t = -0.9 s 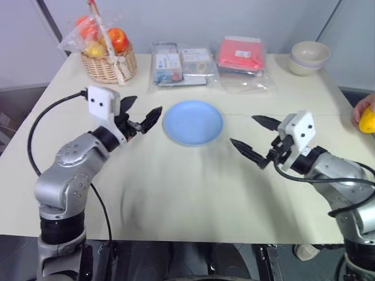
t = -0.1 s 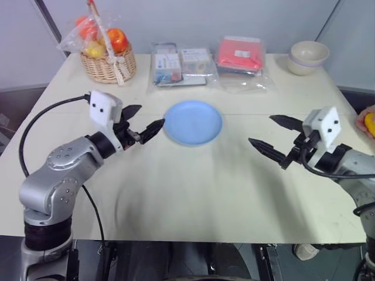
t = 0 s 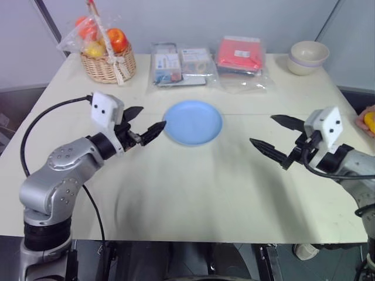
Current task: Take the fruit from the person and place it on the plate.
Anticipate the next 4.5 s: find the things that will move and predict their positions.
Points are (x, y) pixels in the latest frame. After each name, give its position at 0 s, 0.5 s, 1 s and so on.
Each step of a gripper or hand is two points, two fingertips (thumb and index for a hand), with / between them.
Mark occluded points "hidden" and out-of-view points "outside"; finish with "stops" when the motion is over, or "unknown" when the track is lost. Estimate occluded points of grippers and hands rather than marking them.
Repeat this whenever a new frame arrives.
yellow mango: (373, 122) (367, 116) (201, 38) (181, 37) (175, 42) (172, 39) (177, 41) (197, 87) (195, 112) (205, 123)
left gripper: (144, 107)/(166, 121) (149, 109)/(171, 124) (148, 108)/(171, 121) (154, 68)/(179, 74) (164, 56)/(190, 60) (166, 46)/(193, 49) (170, 50)/(195, 53) (191, 93)/(206, 102) (187, 115)/(199, 125) (193, 122)/(205, 134)
right gripper: (271, 117)/(250, 138) (273, 118)/(251, 139) (274, 115)/(251, 136) (269, 110)/(246, 132) (270, 108)/(247, 130) (272, 111)/(248, 132) (273, 112)/(249, 133) (272, 115)/(247, 135) (252, 124)/(228, 143) (250, 131)/(226, 150)
person's hand: (373, 116)/(360, 122) (359, 112)/(349, 111) (193, 15)/(186, 28) (172, 13)/(166, 25) (163, 24)/(160, 33) (159, 23)/(156, 32) (247, 59)/(243, 49) (356, 112)/(349, 105) (352, 114)/(350, 106) (350, 113)/(349, 105)

